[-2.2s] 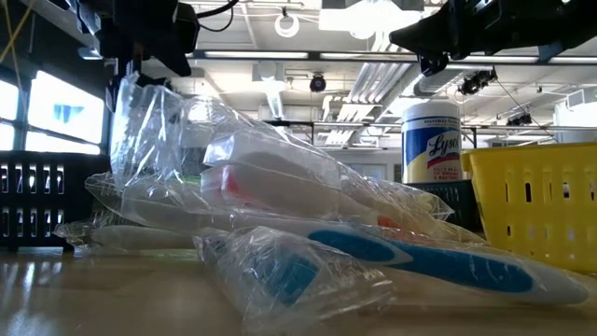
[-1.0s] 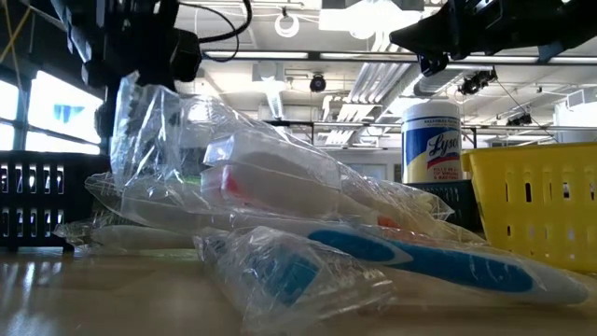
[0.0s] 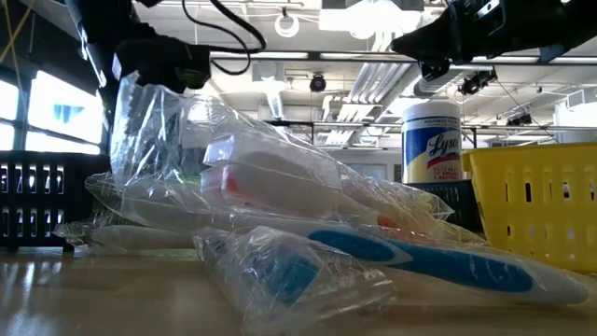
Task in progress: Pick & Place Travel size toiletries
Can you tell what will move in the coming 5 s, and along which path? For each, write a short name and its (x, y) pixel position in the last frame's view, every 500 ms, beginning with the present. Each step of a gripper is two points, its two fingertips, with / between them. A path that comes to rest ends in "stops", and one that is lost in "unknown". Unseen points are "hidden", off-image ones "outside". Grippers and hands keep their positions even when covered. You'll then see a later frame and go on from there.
black slotted basket: (86, 201) (76, 201) stops
robot's left gripper: (170, 174)/(182, 167) (159, 204)/(173, 209) (169, 206)/(181, 208) (190, 196)/(195, 200) (215, 164)/(211, 171) (225, 167)/(226, 168) (231, 142)/(230, 140) (247, 133)/(251, 125) (243, 136)/(237, 125) (221, 120)/(200, 113) (190, 125)/(174, 117)

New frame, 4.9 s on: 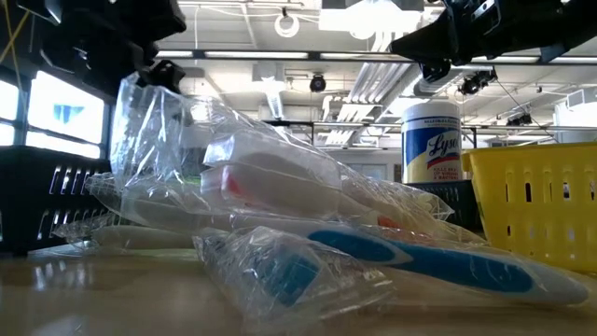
robot's left gripper: (192, 123)/(171, 119) (201, 118)/(191, 107) (205, 114)/(199, 98) (206, 113)/(200, 97) (208, 108)/(199, 96) (202, 149)/(191, 146) (192, 183)/(176, 185) (190, 189)/(172, 190) (181, 216)/(161, 224) stops
robot's right gripper: (391, 48)/(391, 48) (390, 42)/(390, 42) (390, 42)/(390, 42) (390, 43)/(390, 43) (390, 42)/(390, 42) (389, 39)/(389, 39) (389, 40)/(389, 40) (390, 41)/(390, 41) (390, 46)/(390, 46) (390, 50)/(390, 50) (393, 72)/(393, 72)

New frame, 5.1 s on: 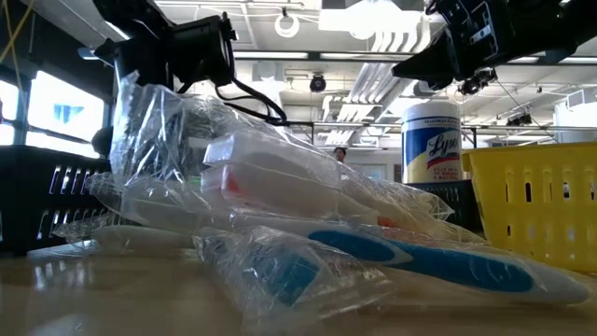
small green bottle: hidden hidden hidden hidden (272, 119) (292, 122) (302, 112) (308, 100) (310, 91) (295, 89) (282, 85)
robot's left gripper: (178, 219)/(164, 225) (177, 220)/(167, 224) (186, 219)/(178, 222) (193, 217)/(184, 217) (247, 148)/(240, 143) (287, 134)/(286, 127) (300, 137)/(298, 132) (311, 128)/(311, 124) (320, 85)/(321, 79) (303, 96)/(302, 88) (294, 83)/(292, 74)
robot's right gripper: (393, 72)/(393, 72) (394, 72)/(394, 72) (400, 56)/(400, 56) (397, 58)/(397, 58) (397, 59)/(397, 59) (400, 67)/(400, 67) (400, 67)/(400, 67) (386, 65)/(386, 65) (366, 51)/(366, 51) (345, 60)/(345, 60) (315, 58)/(316, 61)

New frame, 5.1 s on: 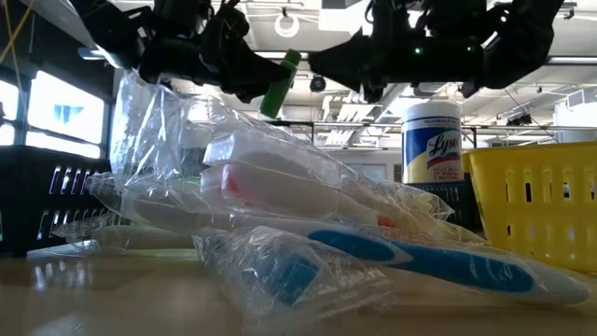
small green bottle: (280, 84) (279, 83) (279, 82) (278, 83) (278, 83) (282, 85) (311, 97) (379, 122) (448, 147) hidden hidden
robot's right gripper: (310, 61)/(312, 67) (301, 44)/(307, 64) (280, 40)/(287, 59) (282, 44)/(286, 55) (283, 47)/(285, 52) (283, 48)/(285, 53) (303, 51)/(305, 55) (369, 73)/(372, 78) (424, 132)/(429, 136) (440, 159)/(448, 163) (410, 110)/(417, 119)

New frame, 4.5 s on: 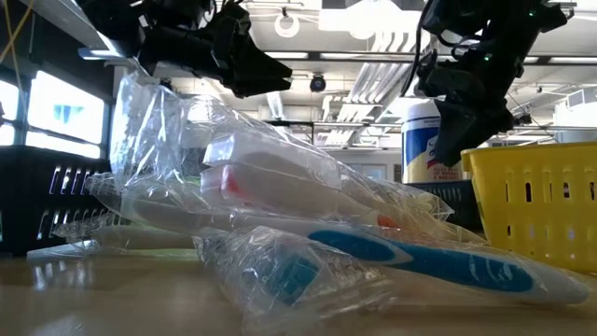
wrapped blue and white toothbrush: (353, 244) (353, 244) (353, 244) (353, 244) (353, 244) (353, 244) (353, 244) (353, 244) (348, 244) (343, 244) (339, 245)
robot's left gripper: (291, 85)/(293, 74) (291, 87)/(293, 73) (291, 87)/(293, 71) (293, 79)/(293, 55) (281, 63)/(278, 23) (258, 35)/outside (222, 70)/(217, 28) (210, 127)/(190, 74) (203, 133)/(173, 95) (181, 212)/(138, 201) (175, 260)/(127, 270)
robot's right gripper: (440, 159)/(448, 163) (410, 110)/(417, 119) (366, 31)/(367, 38) (365, 22)/(365, 22) (365, 18)/(365, 18) (366, 21)/(366, 21) (367, 24)/(367, 25) (372, 29)/(372, 29) (378, 27)/(378, 27) stops

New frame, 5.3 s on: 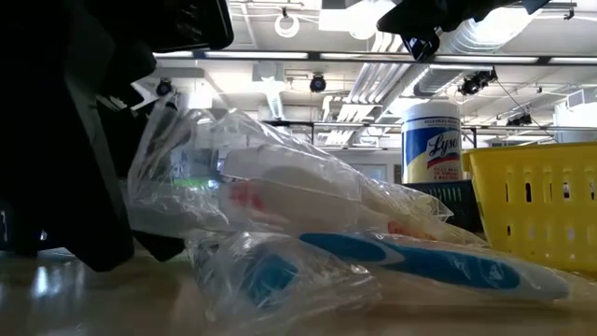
wrapped blue and white toothbrush: (336, 246) (334, 246) (343, 180) (306, 104) hidden hidden (304, 6) (317, 19) (325, 27) stops
wrapped red and white toothbrush: (330, 205) (330, 205) (351, 140) (350, 136) (330, 178) (317, 205) stops
robot's left gripper: (174, 260)/(126, 271) (170, 261)/(136, 268) (173, 242)/(154, 242) (151, 123)/(133, 108) (185, 23)/(173, 6) (244, 17)/(240, 8) (267, 29)/(264, 22) (286, 34)/(285, 27) (294, 53)/(293, 45) (293, 59)/(292, 52) (295, 54)/(294, 47)
robot's right gripper: (380, 26)/(380, 26) (380, 26)/(380, 26) (380, 27)/(380, 27) (380, 27)/(380, 27) (380, 27)/(380, 27) (381, 30)/(381, 30) (381, 30)/(381, 30) (381, 30)/(381, 30) (383, 35)/(383, 35) (383, 50)/(383, 50) (363, 54)/(363, 55)

